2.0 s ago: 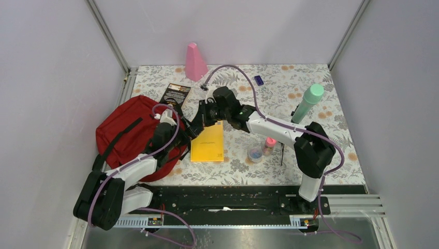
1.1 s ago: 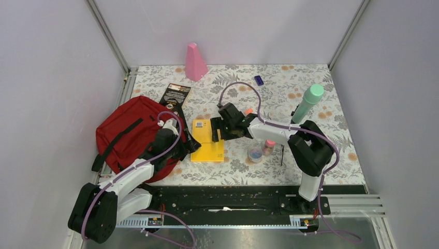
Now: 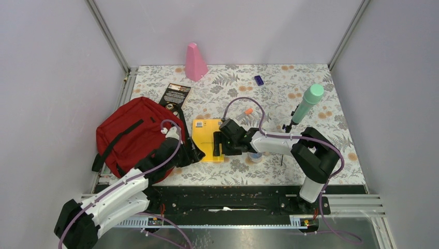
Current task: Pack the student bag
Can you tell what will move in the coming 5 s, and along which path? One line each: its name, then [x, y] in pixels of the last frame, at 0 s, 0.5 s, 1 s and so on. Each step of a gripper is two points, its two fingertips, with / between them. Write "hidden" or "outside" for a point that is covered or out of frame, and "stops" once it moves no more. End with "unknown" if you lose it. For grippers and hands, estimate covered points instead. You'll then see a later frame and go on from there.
yellow book: [207, 141] [207, 141] [208, 140] [210, 137] [209, 136] [208, 136] [208, 136] [208, 136] [208, 136] [208, 140] [210, 151]
robot's right gripper: [214, 154]/[228, 154] [214, 155]/[228, 154] [213, 155]/[226, 155] [216, 155]/[224, 156] [221, 154]/[221, 154] [220, 151]/[220, 151] [221, 152]/[221, 152] [203, 130]/[218, 127] [198, 115]/[212, 111] [198, 119]/[211, 115] [208, 135]/[220, 132]

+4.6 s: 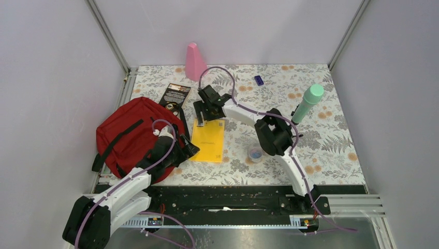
yellow book: [208, 141] [211, 156] [216, 166] [216, 168] [217, 170] [217, 170] [217, 170] [214, 166] [210, 162] [208, 160] [215, 149]
robot's left gripper: [186, 156]/[198, 149] [191, 159]/[202, 153] [198, 167]/[208, 163] [196, 172]/[207, 167] [194, 174]/[205, 170] [195, 176]/[205, 173] [195, 178]/[205, 175] [196, 179]/[206, 176] [195, 179]/[205, 176] [195, 179]/[205, 176] [192, 156]/[206, 154]
robot's right gripper: [200, 122]/[212, 119] [209, 138]/[221, 135] [207, 145]/[219, 141] [213, 149]/[228, 146] [229, 171]/[243, 171] [228, 182]/[240, 185] [223, 186]/[234, 189] [218, 179]/[228, 182] [215, 174]/[221, 175] [213, 173]/[216, 173] [221, 165]/[223, 165]

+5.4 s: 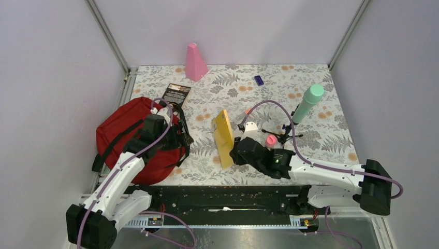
red backpack: [141, 139] [141, 139] [141, 139] [141, 139] [158, 143] [172, 145] stops
green microphone on tripod: [300, 116] [300, 116] [300, 116] [300, 116] [302, 117] [305, 120] [308, 122] [312, 124] stops
robot's left gripper: [176, 144]/[193, 140] [170, 145]/[191, 144] [169, 147]/[182, 146] [174, 144]/[175, 144] [189, 139]/[189, 139] [207, 123]/[210, 123] [203, 131]/[217, 133] [205, 141]/[218, 143] [210, 147]/[219, 149] [210, 146]/[217, 147] [211, 140]/[211, 140]

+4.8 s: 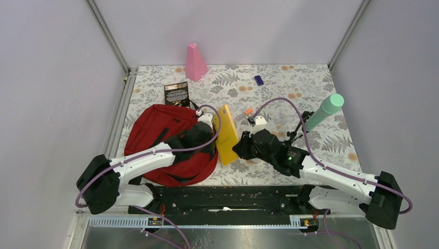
yellow book: [226, 135] [224, 126] [221, 118] [205, 135] [192, 128] [184, 131] [180, 135] [178, 137] hidden hidden hidden
robot's left gripper: [213, 144]/[214, 144] [202, 128]/[202, 128] [181, 110]/[181, 110] [177, 109]/[177, 109] [181, 109]/[181, 109] [181, 110]/[181, 110] [176, 109]/[177, 109] [173, 108]/[173, 108] [175, 108]/[175, 108] [188, 120]/[188, 120] [191, 132]/[191, 132]
robot's right gripper: [234, 147]/[236, 147] [235, 143]/[237, 143] [230, 132]/[232, 131] [213, 150]/[215, 149] [199, 133]/[201, 134] [182, 140]/[184, 140] [169, 144]/[175, 143] [172, 142]/[187, 137] [200, 124]/[217, 118] [211, 136]/[214, 134] [206, 154]/[206, 154]

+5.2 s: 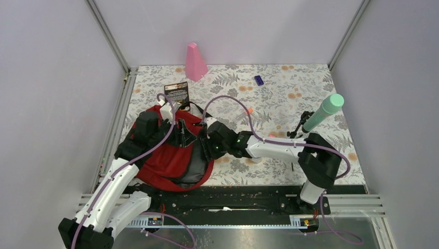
black paperback book: [177, 97] [177, 97] [177, 97] [177, 97] [177, 97] [182, 99] [190, 103] [194, 107] [195, 108] [194, 106] [193, 103]
robot's left gripper: [188, 134]/[196, 137] [176, 101]/[195, 104] [165, 97]/[182, 92] [156, 86]/[171, 78] [158, 97]/[172, 88] [168, 95]/[181, 88] [185, 98]/[197, 91] [186, 101]/[197, 94] stops
robot's right gripper: [203, 157]/[211, 153] [212, 144]/[229, 136] [192, 114]/[209, 108] [183, 99]/[197, 99] [183, 99]/[196, 102] [188, 101]/[200, 105] [201, 101]/[213, 106] [199, 97]/[209, 103] [201, 102]/[211, 108] [199, 100]/[206, 104] [194, 96]/[200, 99]

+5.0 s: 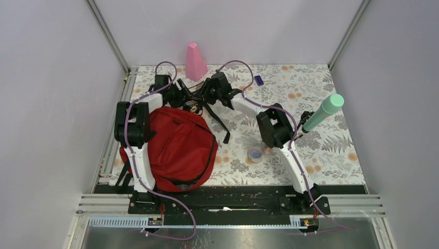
red backpack: [172, 149] [172, 149] [174, 149] [178, 148] [180, 148] stops
black paperback book: [193, 102] [195, 101] [201, 97] [209, 84] [206, 77] [201, 98] [197, 102] [195, 111] [196, 118] [196, 125] [195, 126]
robot's left gripper: [185, 103]/[194, 96] [185, 107]/[194, 99] [174, 94]/[189, 87] [175, 91]/[190, 88] [170, 88]/[183, 89] [177, 91]/[186, 94] [176, 96]/[184, 98] [191, 100]/[192, 100] [193, 107]/[193, 108] [194, 114]/[194, 116] [194, 114]/[194, 117]
robot's right gripper: [194, 96]/[200, 100] [198, 98]/[199, 98] [202, 92]/[204, 92] [210, 77]/[212, 77] [208, 71]/[209, 71] [205, 93]/[205, 93] [202, 95]/[203, 95] [201, 104]/[202, 103] [213, 119]/[225, 109] [210, 130]/[215, 118] [207, 128]/[207, 122]

